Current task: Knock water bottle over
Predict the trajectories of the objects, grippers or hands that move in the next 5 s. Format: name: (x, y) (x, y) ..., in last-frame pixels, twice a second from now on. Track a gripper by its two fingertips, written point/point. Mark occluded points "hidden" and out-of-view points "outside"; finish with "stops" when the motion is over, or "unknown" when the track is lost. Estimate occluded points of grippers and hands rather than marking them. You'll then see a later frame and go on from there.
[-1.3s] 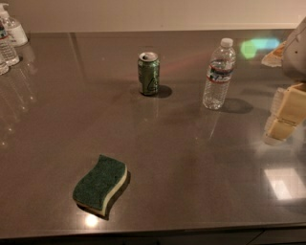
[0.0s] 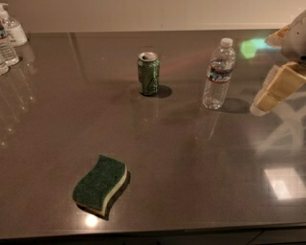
clear plastic water bottle: (219, 76) (219, 76) (219, 76) (219, 76) (219, 76) (219, 75) (219, 75) (220, 74) (223, 72) (227, 85) (231, 98)
robot gripper: (256, 111)/(267, 42) (245, 100)/(261, 39) (234, 88)/(254, 36) (223, 85)/(243, 40) (213, 85)/(231, 44) (212, 81)/(228, 48) (211, 76)/(224, 51) (211, 72)/(222, 53) (212, 70)/(222, 51) (215, 86)/(220, 63) (217, 102)/(218, 75)

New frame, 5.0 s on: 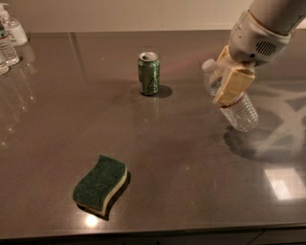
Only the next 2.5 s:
clear plastic water bottle: (231, 98) (232, 108) (233, 119) (234, 118) (233, 115) (231, 111)
robot gripper: (217, 102)/(218, 75) (219, 114)/(216, 87) (221, 127)/(214, 99) (220, 129)/(212, 102) (226, 138)/(210, 98) (232, 147)/(209, 93)

